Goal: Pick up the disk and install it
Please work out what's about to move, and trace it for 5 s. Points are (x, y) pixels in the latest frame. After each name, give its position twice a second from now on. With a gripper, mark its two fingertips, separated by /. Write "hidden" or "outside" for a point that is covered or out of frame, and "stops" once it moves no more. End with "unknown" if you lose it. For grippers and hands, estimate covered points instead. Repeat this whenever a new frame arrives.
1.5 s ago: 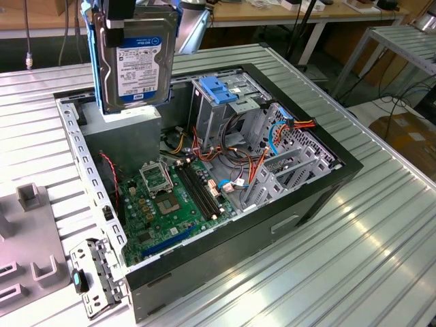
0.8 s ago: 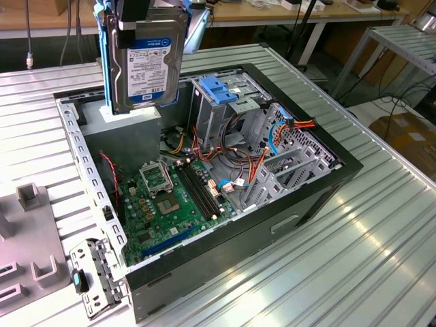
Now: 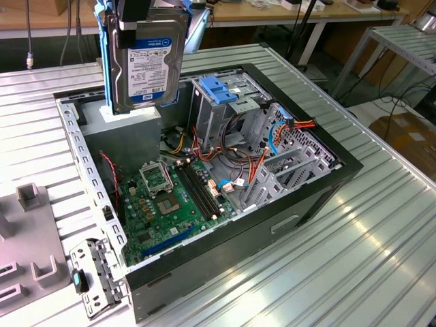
hard disk in blue caddy: (144, 59) (145, 59) (145, 59) (147, 62) (149, 64) (151, 67) (152, 68) (154, 69) (156, 69) (159, 70) (161, 72)
gripper: (122, 36)/(129, 48) (122, 36)/(130, 48) (123, 37)/(130, 49) (124, 39)/(132, 51) (126, 41)/(134, 53) (127, 43)/(135, 56) (129, 44)/(137, 57) (130, 45)/(139, 58) (133, 45)/(141, 58) (136, 45)/(144, 58) (138, 48)/(147, 60)

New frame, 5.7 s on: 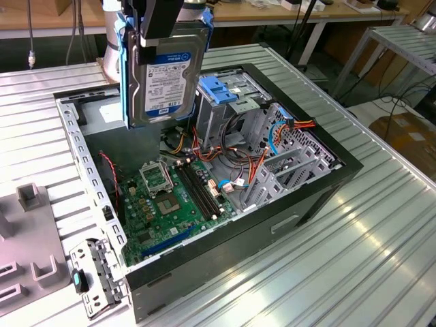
hard disk in blue caddy: (163, 75) (165, 77) (167, 80) (170, 82) (173, 83) (176, 83) (179, 83) (182, 84) (185, 88) (187, 90) (189, 92)
gripper: (141, 51)/(149, 64) (143, 54)/(151, 67) (144, 56)/(153, 69) (147, 59)/(156, 73) (149, 61)/(158, 75) (153, 61)/(163, 75) (158, 61)/(168, 75) (160, 61)/(169, 75) (163, 66)/(173, 80) (166, 69)/(176, 83) (167, 70)/(177, 84)

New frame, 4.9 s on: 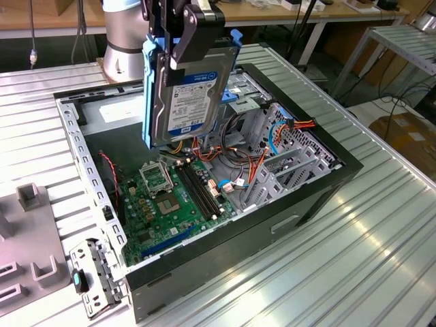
hard disk in blue caddy: (188, 92) (193, 91) (198, 90) (202, 90) (207, 89) (218, 92) (232, 98) (239, 101) (245, 102) (250, 103) (256, 104)
gripper: (167, 70)/(177, 84) (167, 70)/(177, 84) (167, 70)/(177, 84) (174, 69)/(184, 83) (180, 68)/(190, 82) (206, 78)/(217, 92) (217, 79)/(229, 93) (225, 78)/(236, 92) (230, 83)/(243, 97) (235, 86)/(248, 101) (241, 86)/(253, 101)

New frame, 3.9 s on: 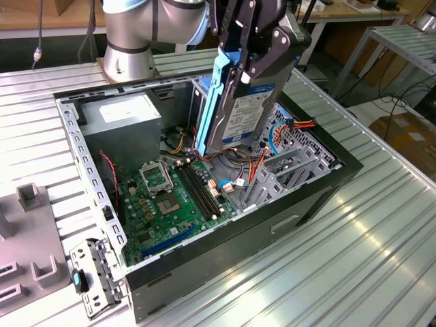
hard disk in blue caddy: (244, 102) (249, 103) (255, 104) (260, 105) (266, 106) (266, 106) (266, 106) (266, 106) (271, 107) (276, 109) (281, 111)
gripper: (229, 82)/(241, 96) (234, 86)/(247, 100) (240, 87)/(252, 101) (247, 85)/(260, 99) (253, 84)/(266, 98) (254, 83)/(267, 97) (254, 84)/(267, 97) (254, 84)/(267, 98) (258, 88)/(271, 102) (266, 88)/(278, 101) (270, 89)/(283, 103)

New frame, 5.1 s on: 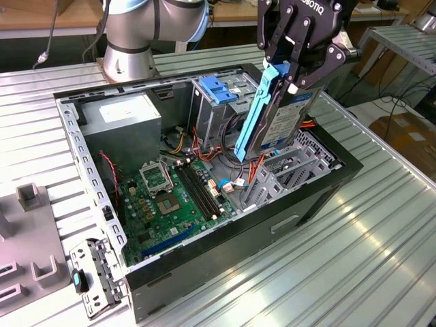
hard disk in blue caddy: (282, 111) (287, 111) (292, 111) (297, 111) (301, 111) (302, 111) (302, 111) (302, 112) (303, 115) (305, 118) (306, 120)
gripper: (270, 90)/(283, 103) (274, 93)/(287, 106) (277, 93)/(290, 106) (288, 92)/(302, 104) (294, 91)/(307, 103) (294, 91)/(307, 103) (294, 91)/(307, 103) (294, 92)/(308, 104) (297, 95)/(310, 107) (297, 99)/(309, 111) (298, 100)/(311, 112)

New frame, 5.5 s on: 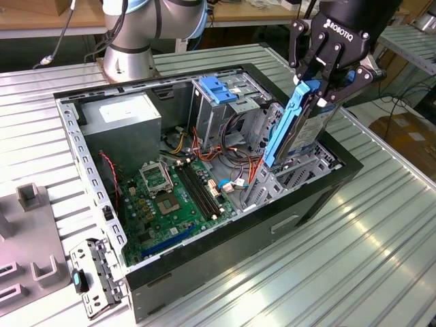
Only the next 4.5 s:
hard disk in blue caddy: (307, 121) (307, 122) (307, 123) (307, 124) (307, 126) (307, 127) (306, 129) (305, 131) (304, 133) (302, 135)
gripper: (299, 102)/(311, 114) (299, 103)/(311, 115) (299, 105)/(312, 116) (299, 106)/(312, 118) (300, 108)/(312, 119) (299, 109)/(312, 121) (298, 111)/(310, 123) (297, 113)/(309, 125) (296, 115)/(308, 127) (294, 118)/(306, 130)

